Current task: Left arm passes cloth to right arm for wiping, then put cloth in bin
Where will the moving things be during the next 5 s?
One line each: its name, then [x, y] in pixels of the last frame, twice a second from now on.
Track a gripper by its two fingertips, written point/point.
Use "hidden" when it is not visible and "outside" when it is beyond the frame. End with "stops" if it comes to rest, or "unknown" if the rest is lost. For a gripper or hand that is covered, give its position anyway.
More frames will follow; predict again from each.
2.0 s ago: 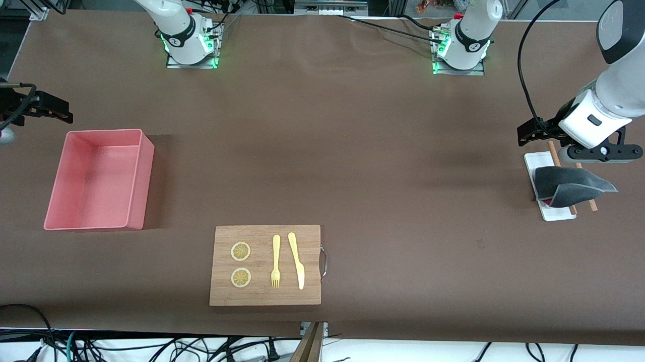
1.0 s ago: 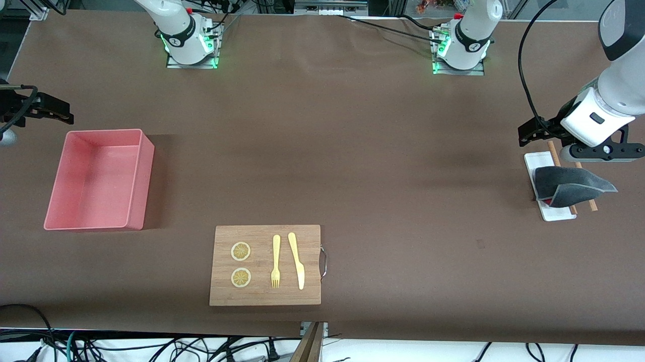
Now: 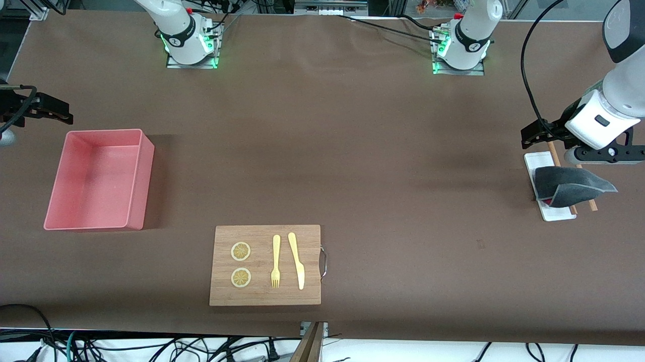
robot's left gripper: [524, 145]/[564, 145] [524, 146]/[563, 145] [533, 151]/[573, 150] [561, 163]/[597, 168] [570, 169]/[600, 181] [582, 165]/[604, 186] [597, 180]/[615, 204] [596, 179]/[613, 203] [598, 184]/[606, 196] [599, 188]/[600, 189] [616, 184]/[616, 185]
robot's right gripper: [25, 123]/[70, 120] [25, 123]/[70, 120] [25, 123]/[69, 120] [25, 123]/[69, 120] [25, 123]/[69, 121] [25, 123]/[69, 121] [24, 123]/[68, 121] [23, 123]/[68, 121] [16, 127]/[61, 126] stops

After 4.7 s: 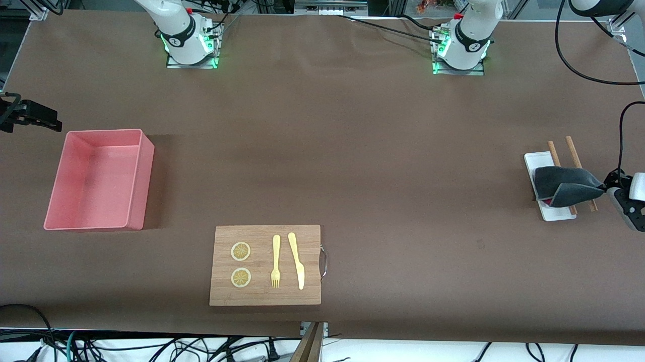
dark grey cloth: [569, 186] [583, 197] [488, 184] [377, 171] [277, 159] [240, 158] [244, 163] stops
robot's left gripper: [603, 188]/[603, 189] [617, 179]/[617, 180] [517, 169]/[517, 169] [386, 145]/[386, 145] [261, 132]/[262, 132] [229, 132]/[230, 132] stops
robot's right gripper: [14, 128]/[59, 128] [11, 131]/[57, 131] [19, 134]/[63, 133] [50, 144]/[89, 141] [118, 155]/[149, 160] [154, 157]/[175, 173] [182, 164]/[196, 188] [209, 168]/[220, 196] [229, 167]/[239, 193] [244, 173]/[247, 181] [244, 177]/[245, 178]

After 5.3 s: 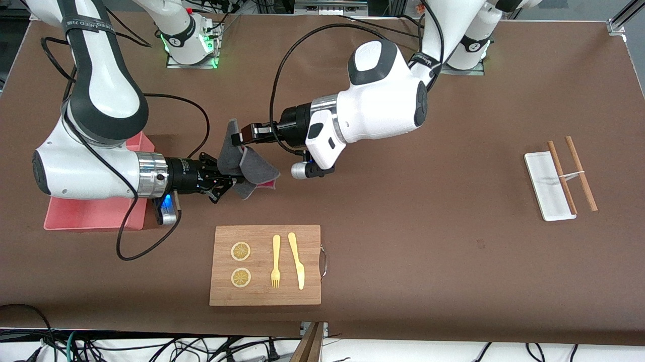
dark grey cloth: [245, 164] [251, 176] [263, 181] [280, 177] [263, 177] [219, 181] [234, 182] [258, 181] [253, 181] [244, 181] [207, 178]
robot's left gripper: [232, 138]/[235, 138] [286, 165]/[305, 160] [426, 177]/[437, 169] [495, 140]/[524, 139] [510, 120]/[548, 118] [524, 135]/[563, 131] [549, 136]/[588, 134] [550, 138]/[590, 136] [552, 143]/[592, 141] [552, 149]/[592, 147] [550, 148]/[590, 147]
robot's right gripper: [243, 177]/[243, 178] [243, 175]/[243, 176] [255, 172]/[256, 172] [271, 171]/[272, 171] [246, 179]/[246, 180] [198, 187]/[199, 187] [201, 186]/[202, 186] [242, 185]/[243, 185] [267, 182]/[267, 183] [232, 185]/[233, 185] [197, 189]/[198, 189]

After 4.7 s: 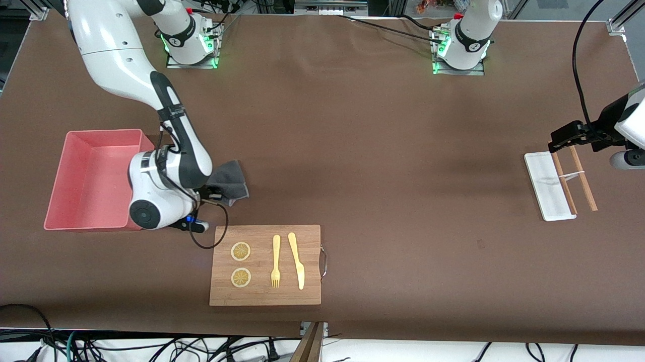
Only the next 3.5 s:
dark grey cloth: [228, 182] [188, 174] [136, 165] [96, 164] [105, 175] [112, 184] stops
robot's right gripper: [212, 187]/[213, 187] [183, 184]/[184, 184] [112, 163]/[113, 163] [76, 160]/[77, 160] [87, 176]/[89, 175] [64, 178]/[88, 174] [33, 148]/[71, 137] outside/[42, 115]

